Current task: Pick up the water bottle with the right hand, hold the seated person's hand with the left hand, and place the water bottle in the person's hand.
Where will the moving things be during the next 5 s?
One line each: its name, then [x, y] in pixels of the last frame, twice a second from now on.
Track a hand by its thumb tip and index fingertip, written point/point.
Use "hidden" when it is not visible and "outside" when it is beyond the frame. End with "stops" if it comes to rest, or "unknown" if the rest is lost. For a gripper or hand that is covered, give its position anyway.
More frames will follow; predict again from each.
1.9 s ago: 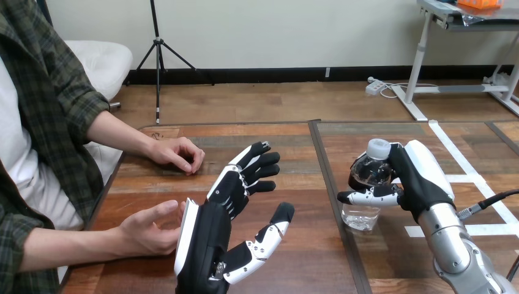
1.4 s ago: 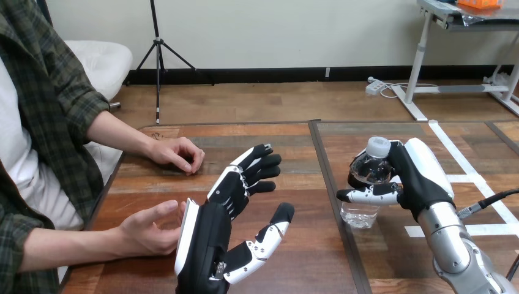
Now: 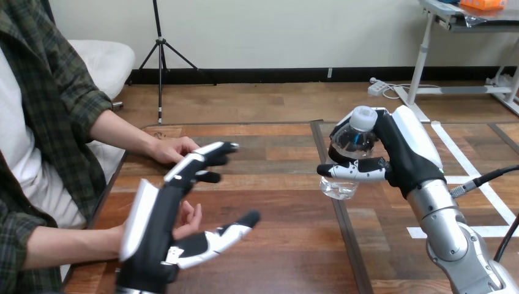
clear water bottle with white cap: [349, 154] [341, 152] [331, 152] [313, 153] [300, 156] [293, 159] [289, 162] [287, 164] [284, 165] [282, 167] [281, 169]
left robot hand: [256, 214]/[236, 146] [235, 214]/[211, 142] [218, 218]/[189, 145] [182, 247]/[167, 166] [148, 277]/[141, 196] [130, 291]/[126, 215] [127, 283]/[126, 208] [125, 278]/[123, 205] [123, 274]/[120, 204] [123, 271]/[118, 203] [124, 269]/[119, 205]
right robot hand: [317, 170]/[332, 136] [310, 169]/[324, 134] [298, 170]/[312, 134] [281, 173]/[294, 136] [267, 179]/[279, 140] [260, 183]/[271, 143] [257, 186]/[267, 146] [254, 189]/[264, 149] [252, 191]/[260, 151] [250, 193]/[258, 153] [249, 195]/[256, 155]
human hand on the left: [180, 202]/[199, 205] [182, 202]/[200, 205] [182, 202]/[200, 205] [183, 201]/[201, 204] [183, 201]/[202, 203] [183, 200]/[202, 202] [190, 200]/[207, 203] [193, 200]/[209, 203] stops

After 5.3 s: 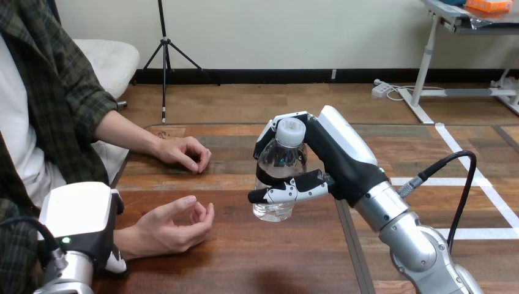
left robot hand: [125, 269]/[121, 205] [127, 268]/[125, 208] [135, 269]/[135, 213] [151, 268]/[148, 215] [161, 267]/[156, 215] [170, 264]/[163, 212] [178, 262]/[170, 209] [184, 259]/[174, 208] [189, 256]/[178, 203] [196, 251]/[182, 199] [200, 242]/[181, 190]
human hand on the left: [195, 198]/[212, 204] [198, 196]/[214, 201] [201, 191]/[216, 197] [201, 197]/[215, 201] [203, 198]/[218, 204] [209, 193]/[225, 201] [215, 190]/[231, 198] [219, 190]/[235, 197] [220, 190]/[236, 194] [218, 193]/[237, 193] [214, 184]/[235, 183]

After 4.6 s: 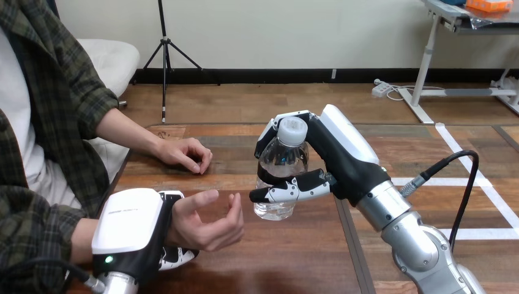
clear water bottle with white cap: [282, 170] [281, 168] [281, 167] [278, 162] [276, 156] [273, 152] [271, 147] [268, 143] [266, 155] [268, 166] [269, 171]
left robot hand: [197, 250]/[183, 198] [201, 240]/[180, 188] [203, 236]/[181, 183] [211, 235]/[189, 178] [219, 234]/[197, 174] [225, 234]/[203, 174] [232, 234]/[209, 174] [238, 234]/[215, 174] [240, 235]/[216, 174] [241, 239]/[219, 177] [243, 243]/[222, 181]
right robot hand: [249, 196]/[257, 156] [247, 196]/[255, 155] [247, 194]/[255, 153] [245, 189]/[253, 147] [242, 184]/[250, 141] [240, 181]/[247, 138] [237, 178]/[243, 134] [234, 175]/[240, 130] [233, 189]/[237, 144] [234, 201]/[239, 156] [235, 206]/[240, 161]
human hand on the left: [218, 193]/[238, 193] [212, 182]/[234, 180] [211, 177]/[237, 179] [220, 172]/[258, 195] [229, 167]/[280, 212] [229, 166]/[285, 202] [230, 165]/[290, 192] [231, 163]/[294, 182] [233, 163]/[293, 190] [236, 165]/[291, 200] [239, 167]/[290, 204]

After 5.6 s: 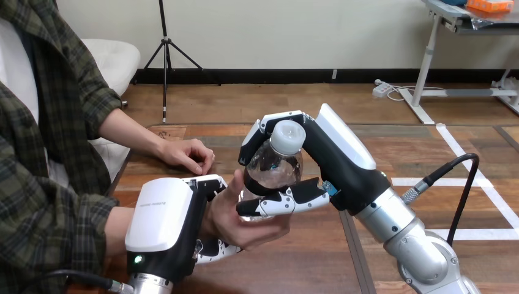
clear water bottle with white cap: [272, 173] [272, 173] [271, 173] [271, 172] [269, 173] [268, 171] [272, 168] [278, 172] [284, 175] [290, 179] [279, 188]
left robot hand: [245, 245]/[225, 184] [245, 245]/[225, 184] [245, 245]/[225, 183] [246, 245]/[225, 183] [246, 244]/[225, 181] [246, 249]/[228, 180] [251, 252]/[239, 172] [268, 254]/[244, 161] [284, 257]/[249, 149] [301, 259]/[254, 138] [273, 217]/[244, 129]
right robot hand: [237, 209]/[242, 163] [236, 209]/[242, 163] [236, 208]/[241, 162] [235, 207]/[241, 161] [235, 210]/[229, 144] [242, 205]/[232, 107] [246, 199]/[238, 97] [249, 196]/[248, 93] [253, 192]/[257, 89] [257, 189]/[267, 84] [262, 173]/[275, 74]
human hand on the left: [239, 171]/[290, 207] [239, 171]/[290, 207] [240, 170]/[290, 207] [241, 170]/[290, 206] [242, 171]/[289, 207] [242, 170]/[286, 205] [246, 166]/[290, 204] [250, 174]/[294, 206] [254, 182]/[297, 208] [258, 190]/[300, 210] [253, 185]/[285, 215]

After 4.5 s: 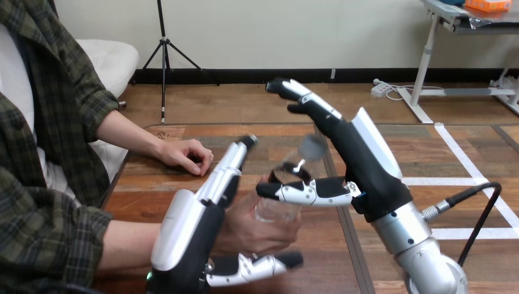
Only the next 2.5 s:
clear water bottle with white cap: [290, 179] [279, 188] [250, 180] [243, 166] [219, 147] [213, 145]
left robot hand: [301, 259]/[254, 138] [273, 217]/[244, 129] [251, 194]/[240, 125] [241, 184]/[242, 128] [239, 181]/[247, 130] [238, 181]/[246, 131]
right robot hand: [257, 189]/[267, 84] [262, 173]/[275, 74] [274, 161]/[290, 75] [281, 153]/[298, 73] [286, 145]/[304, 69] [299, 141]/[318, 74]
human hand on the left: [258, 190]/[300, 210] [253, 185]/[285, 215] [231, 178]/[265, 204] [225, 168]/[251, 188] [208, 149]/[236, 169] [204, 142]/[229, 162]
human hand on the right: [200, 172]/[203, 173] [199, 172]/[203, 172] [199, 171]/[203, 170] [198, 171]/[206, 164] [197, 151]/[216, 136] [203, 136]/[217, 141]

